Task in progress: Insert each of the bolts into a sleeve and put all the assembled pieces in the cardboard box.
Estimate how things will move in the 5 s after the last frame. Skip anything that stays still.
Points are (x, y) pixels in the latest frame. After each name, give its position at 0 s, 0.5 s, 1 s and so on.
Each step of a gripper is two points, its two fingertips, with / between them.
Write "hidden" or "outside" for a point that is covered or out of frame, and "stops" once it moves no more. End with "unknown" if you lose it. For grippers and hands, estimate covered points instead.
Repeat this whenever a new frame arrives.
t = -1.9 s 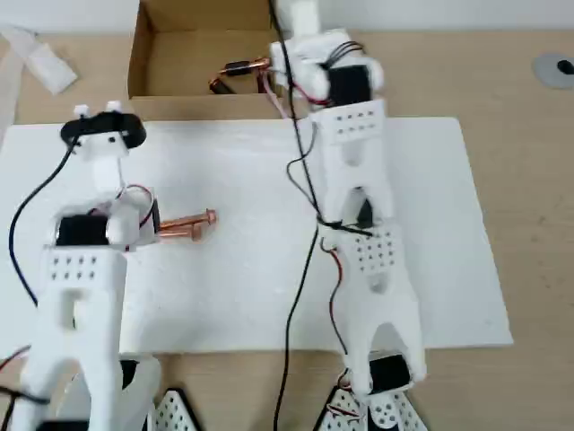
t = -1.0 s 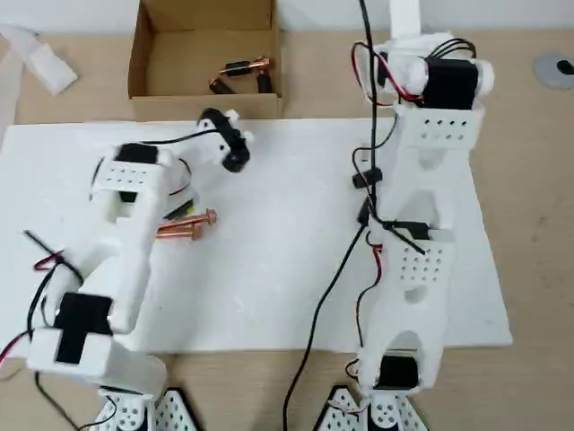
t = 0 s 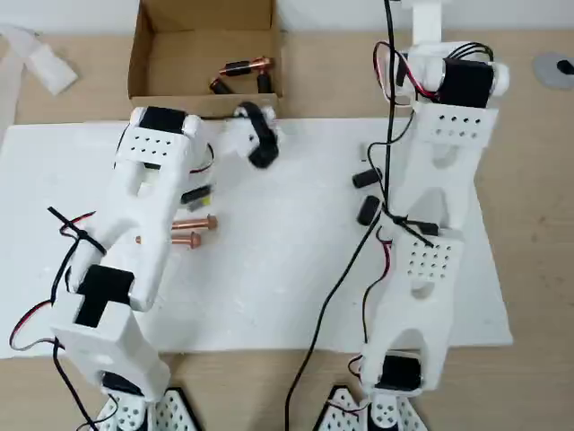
copper bolt: (186, 224) (186, 224) (186, 224) hidden hidden hidden (124, 226) (128, 255) stops
copper bolt: (169, 240) (169, 240) (168, 244) (166, 255) stops
left gripper: (196, 181)/(205, 206) (193, 196)/(200, 220) (194, 210)/(200, 229) (203, 223)/(207, 233) (206, 168)/(213, 180) (156, 171)/(170, 177) (115, 228)/(135, 227) (119, 258)/(139, 256) stops
right gripper: (406, 72)/(433, 74) (406, 72)/(433, 74) (405, 72)/(432, 74) (403, 72)/(430, 74) (403, 72)/(430, 74) (395, 106)/(422, 108) (361, 172)/(389, 165) (361, 192)/(391, 190) (361, 202)/(390, 204) (358, 205)/(386, 209) (362, 206)/(390, 211)

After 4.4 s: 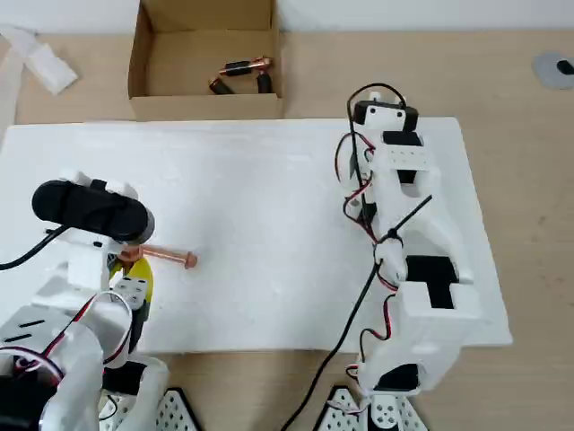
copper bolt: (130, 256) (130, 256) (131, 256) (131, 256) (131, 256) (131, 256) (131, 256) (131, 256) (128, 244) hidden hidden
black sleeve: (368, 211) (371, 212) (374, 212) (376, 213) (372, 214) (366, 215) (365, 217) (342, 196) hidden (370, 212) (357, 202)
left gripper: (121, 259)/(141, 257) (121, 259)/(141, 257) (122, 259)/(141, 257) (122, 259)/(142, 258) (122, 258)/(142, 258) (123, 258)/(143, 258) (123, 258)/(143, 258) (123, 258)/(143, 258) (122, 240)/(142, 240) (125, 209)/(146, 209) (143, 185)/(164, 187)
right gripper: (357, 205)/(386, 208) (361, 206)/(389, 211) (365, 207)/(392, 213) (367, 208)/(393, 215) (362, 209)/(385, 216) (357, 210)/(377, 218) (356, 212)/(375, 220) (332, 192)/(352, 197) (358, 192)/(378, 193) (359, 209)/(380, 207) (345, 204)/(368, 198)

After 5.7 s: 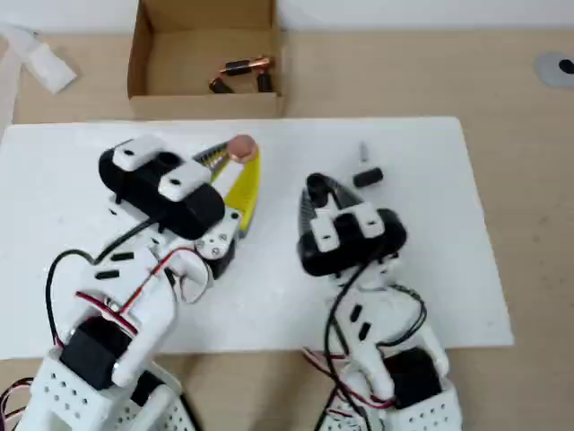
copper bolt: (242, 151) (257, 162) (257, 162) (280, 174) (281, 172) (268, 160) (256, 149) (243, 150) (242, 149) (247, 148) (255, 159)
black sleeve: (317, 188) (314, 192) (316, 226) (315, 228) (308, 219) (296, 204) (284, 188) (282, 192) stops
left gripper: (230, 144)/(257, 150) (246, 153)/(271, 160) (246, 153)/(271, 160) (264, 162)/(292, 171) (265, 160)/(293, 168) (254, 150)/(282, 157) (243, 139)/(270, 146) (230, 141)/(257, 146) (225, 139)/(252, 143) (225, 135)/(253, 136) (233, 143)/(261, 145)
right gripper: (305, 189)/(328, 179) (302, 194)/(325, 183) (304, 233)/(327, 223) (302, 233)/(327, 222) (295, 224)/(319, 212) (283, 209)/(307, 195) (272, 193)/(295, 179) (270, 196)/(294, 182) stops

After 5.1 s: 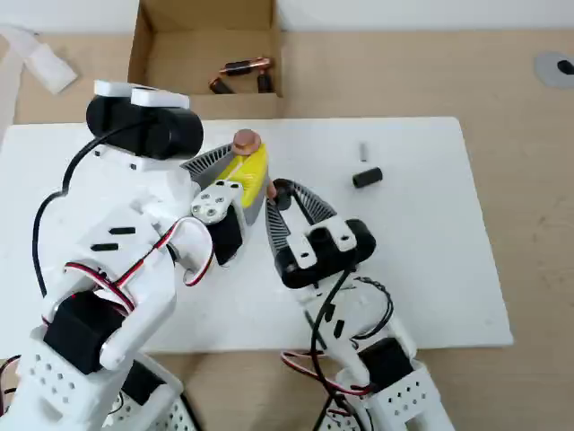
copper bolt: (257, 161) (257, 157) (271, 165) (274, 165) (276, 165) (279, 165) (279, 167) (279, 175) (280, 184) (281, 191) (271, 111)
black sleeve: (282, 193) (282, 193) (282, 193) (282, 195) (282, 196) (282, 198) (282, 196) (281, 194) (281, 194) (282, 196) (272, 122)
left gripper: (234, 145)/(263, 146) (235, 141)/(264, 143) (253, 150)/(279, 155) (257, 151)/(282, 157) (261, 152)/(285, 159) (265, 154)/(289, 161) (265, 157)/(289, 163) (264, 164)/(294, 170) (250, 163)/(280, 169) (218, 151)/(231, 154) (137, 181)/(152, 185)
right gripper: (269, 198)/(293, 183) (269, 198)/(293, 183) (269, 198)/(293, 183) (269, 198)/(293, 184) (270, 199)/(293, 186) (270, 200)/(293, 187) (270, 199)/(293, 185) (269, 198)/(294, 184) (270, 198)/(294, 184) (269, 198)/(293, 183) (257, 121)/(283, 109)

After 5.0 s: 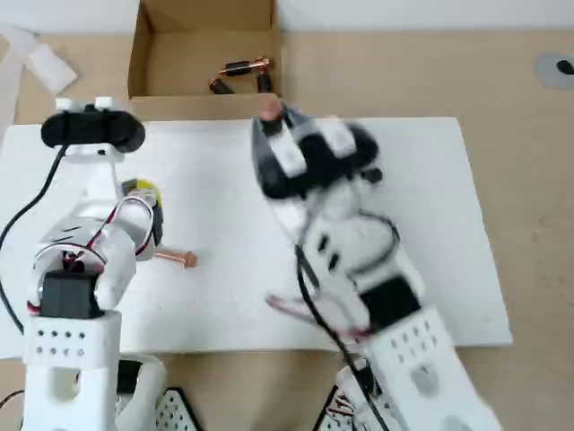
copper bolt: (271, 111) hidden hidden hidden (260, 71) (252, 73) stops
copper bolt: (166, 255) (166, 255) (166, 255) (166, 255) (166, 255) (166, 255) (166, 255) (167, 251) (170, 237) hidden (145, 205)
black sleeve: (272, 122) hidden hidden hidden hidden (254, 84) stops
assembled bolt and sleeve: (222, 88) (222, 88) (222, 88) (220, 89) (222, 88) (230, 86) stops
left gripper: (137, 181)/(152, 185) (124, 192)/(139, 195) (111, 203)/(126, 206) (119, 216)/(134, 219) (132, 239)/(146, 246) (149, 266)/(163, 286) (158, 256)/(167, 285) (165, 246)/(169, 277) (173, 237)/(177, 271) (174, 206)/(183, 233) (160, 174)/(178, 194)
right gripper: (257, 121)/(283, 109) (250, 93)/(273, 84) (244, 65)/(263, 60) (243, 74)/(268, 67) (267, 73)/(296, 67) (357, 62)/(386, 61) (454, 73)/(486, 76) (472, 84)/(505, 88) (464, 85)/(497, 88) (457, 86)/(489, 90) (453, 86)/(486, 89)

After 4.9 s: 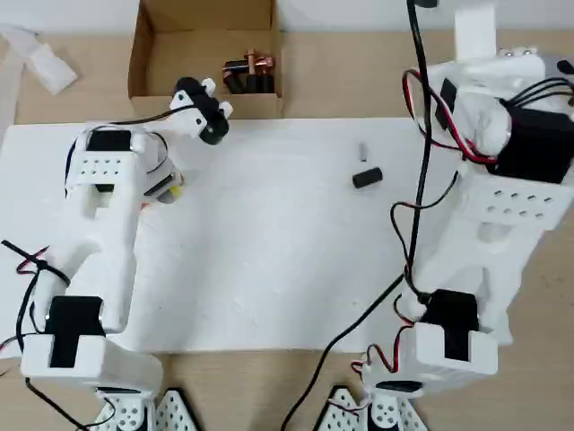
copper bolt: (145, 205) (145, 205) (145, 205) hidden (142, 187) (145, 200) (145, 203) (145, 203) (146, 204) hidden (133, 199)
left gripper: (159, 174)/(177, 194) (164, 174)/(186, 196) (167, 175)/(187, 195) (168, 172)/(185, 191) (156, 159)/(170, 175) (158, 173)/(171, 189) (158, 175)/(171, 192) (154, 180)/(166, 196) (159, 186)/(169, 199) (154, 166)/(165, 176) (132, 188)/(147, 196)
right gripper: (455, 86)/(487, 90) (448, 84)/(480, 86) (449, 81)/(481, 83) (444, 78)/(476, 80) (443, 77)/(474, 79) (442, 77)/(474, 79) (442, 77)/(474, 79) (442, 77)/(474, 79) (442, 77)/(474, 79) (409, 115)/(440, 112) (371, 161)/(401, 156)

